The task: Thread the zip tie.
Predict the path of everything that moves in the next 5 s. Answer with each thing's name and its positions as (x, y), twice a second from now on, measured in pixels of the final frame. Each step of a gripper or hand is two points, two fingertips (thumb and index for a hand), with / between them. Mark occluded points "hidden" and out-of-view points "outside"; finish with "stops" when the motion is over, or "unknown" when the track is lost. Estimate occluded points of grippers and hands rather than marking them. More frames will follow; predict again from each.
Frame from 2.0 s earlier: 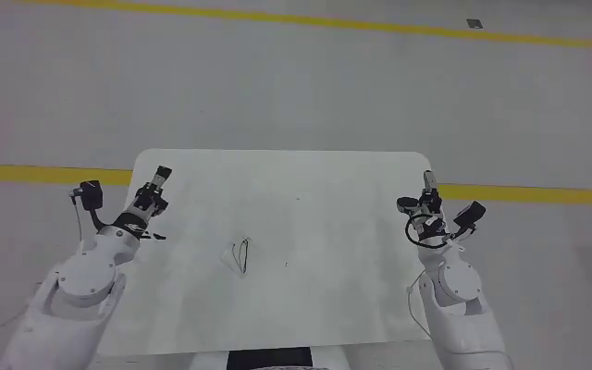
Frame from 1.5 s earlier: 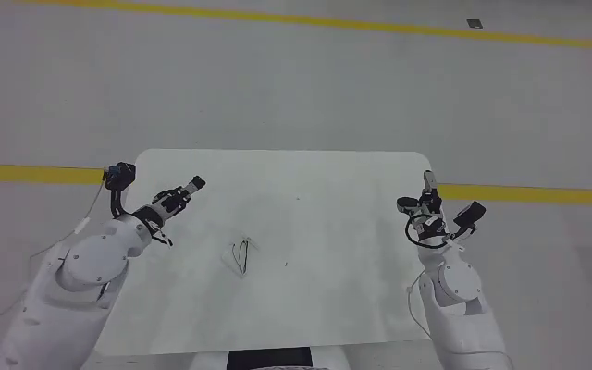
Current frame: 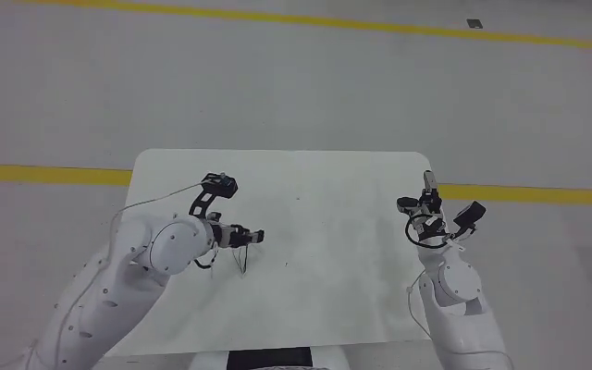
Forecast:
left gripper: (264, 236)/(243, 240) (266, 250)/(245, 250) (263, 251)/(242, 251) (267, 256)/(244, 254) (267, 258)/(244, 256) (260, 259)/(240, 256) (250, 258)/(237, 255) (250, 256)/(236, 255) (252, 253)/(237, 253) stops

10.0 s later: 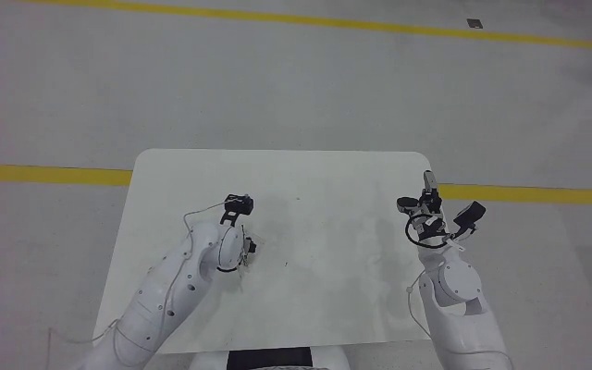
black zip tie: (244, 245) (245, 246) (240, 251) (237, 251) (235, 251) (237, 254) (237, 263) (240, 265) (237, 267) (240, 272) (240, 273)
left gripper: (254, 247)/(241, 248) (255, 246)/(244, 247) (253, 250)/(246, 250) (240, 248)/(238, 252) (237, 248)/(235, 253) (240, 253)/(239, 256) (240, 262)/(239, 265) (244, 265)/(242, 267) (241, 267)/(239, 269) (244, 273)/(242, 274) (245, 274)/(243, 276)
right gripper: (427, 171)/(399, 202) (427, 171)/(399, 202) (427, 171)/(399, 202) (427, 171)/(399, 202) (427, 171)/(399, 202) (427, 171)/(399, 202) (418, 170)/(391, 201) (383, 169)/(365, 200) (329, 171)/(327, 202) (283, 176)/(290, 198) (275, 185)/(279, 204)

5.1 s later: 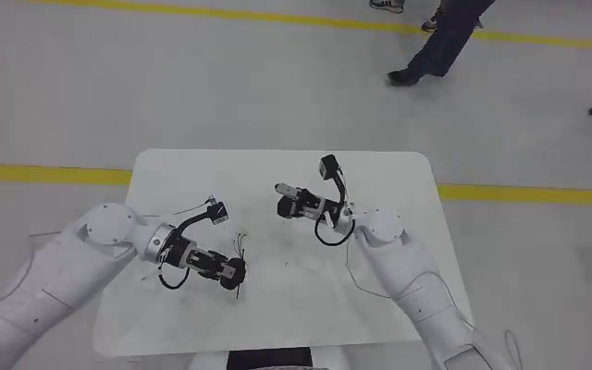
right gripper: (276, 187)/(278, 205) (263, 201)/(265, 218) (250, 215)/(252, 231) (245, 223)/(247, 235) (242, 231)/(244, 237) (242, 238)/(244, 241) (240, 246)/(242, 248) stops
person's left hand: outside outside outside outside outside outside outside outside outside (519, 55)/(514, 65) (478, 65)/(474, 75)

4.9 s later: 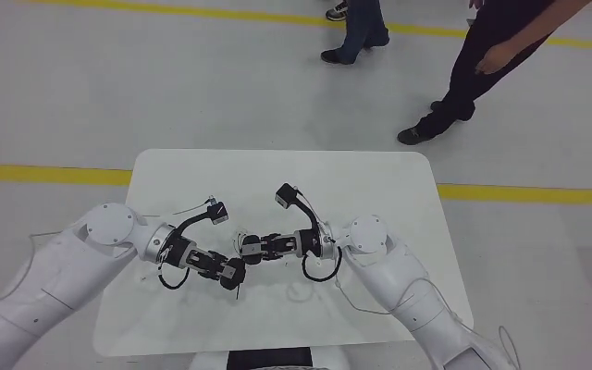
black zip tie: (240, 273) (243, 267) (248, 247) (246, 234) (248, 226) (249, 216) stops
left gripper: (243, 276)/(244, 274) (242, 277)/(246, 274) (236, 274)/(240, 272) (248, 253)/(240, 254) (245, 233)/(239, 240) (243, 219)/(240, 231) (245, 210)/(245, 226) (247, 205)/(248, 223) (249, 203)/(250, 220) (250, 201)/(252, 218) (253, 202)/(253, 217)
right gripper: (240, 250)/(240, 251) (241, 247)/(243, 249) (250, 225)/(252, 228) (250, 216)/(251, 219) (257, 210)/(258, 214) (263, 203)/(262, 207) (262, 202)/(260, 206) (260, 204)/(259, 208) stops
person's left hand: (479, 64)/(475, 74) (474, 70)/(467, 79) (455, 57)/(450, 69) (429, 33)/(426, 42) (408, 33)/(406, 42) (365, 38)/(367, 48) (333, 42)/(339, 52) (304, 30)/(308, 39) (258, 14)/(264, 24) (219, 20)/(229, 33) (175, 26)/(187, 35)

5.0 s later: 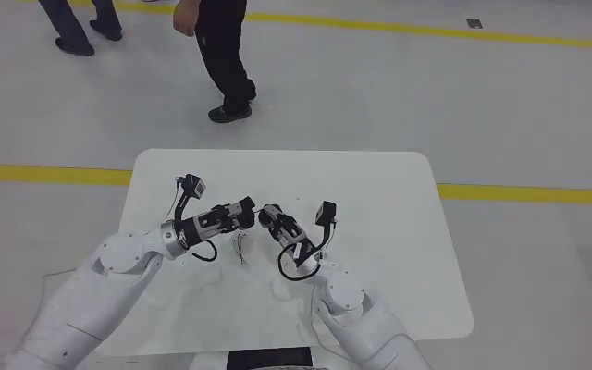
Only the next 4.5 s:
black zip tie: (248, 215) (245, 217) (243, 217) (244, 217) (247, 215) (246, 215) (246, 216) (239, 223) (229, 233) (220, 242)
left gripper: (253, 202)/(253, 217) (254, 203)/(254, 217) (254, 204)/(254, 217) (254, 205)/(255, 216) (254, 208)/(256, 214) (254, 211)/(256, 214) (254, 211)/(256, 215) (247, 220)/(248, 223) (237, 231)/(238, 233) (228, 241)/(228, 243)
right gripper: (265, 206)/(262, 211) (261, 208)/(259, 212) (260, 209)/(258, 213) (261, 209)/(259, 212) (263, 207)/(261, 211) (263, 208)/(261, 212) (263, 208)/(261, 212) (261, 212)/(259, 221) (259, 218)/(256, 233) (257, 223)/(253, 245)
person's left hand: (175, 26)/(187, 35) (154, 23)/(165, 31) (120, 14)/(133, 22) (95, 7)/(109, 16) outside outside outside outside outside outside

